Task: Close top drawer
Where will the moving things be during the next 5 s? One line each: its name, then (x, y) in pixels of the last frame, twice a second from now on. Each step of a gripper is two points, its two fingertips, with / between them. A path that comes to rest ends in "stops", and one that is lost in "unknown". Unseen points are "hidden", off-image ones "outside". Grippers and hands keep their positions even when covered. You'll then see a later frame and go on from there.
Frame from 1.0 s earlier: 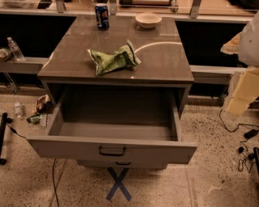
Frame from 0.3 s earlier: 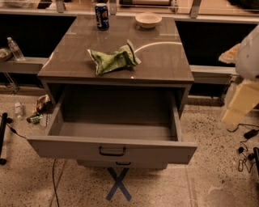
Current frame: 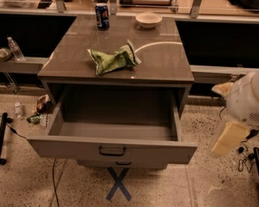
grey top drawer: (114, 125) (114, 125) (114, 125) (114, 125) (114, 125) (114, 125) (114, 123) (114, 120) (115, 117) (116, 109) (116, 103)
robot gripper: (212, 89)/(212, 155) (206, 102)/(200, 163) (206, 99)/(200, 161) (190, 123)/(185, 159) (175, 149)/(175, 153) (167, 155)/(167, 160) (160, 153)/(160, 157) (152, 145)/(152, 150) (145, 138)/(144, 143) (142, 129)/(141, 134) (139, 120)/(138, 124)

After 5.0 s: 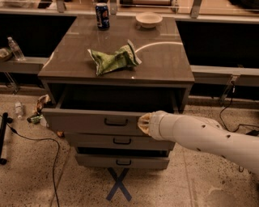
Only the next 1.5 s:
grey top drawer: (116, 103) (116, 98) (117, 94) (117, 94)
robot gripper: (139, 120)/(138, 124) (137, 111)/(136, 115) (138, 105)/(137, 110) (146, 103)/(145, 107)

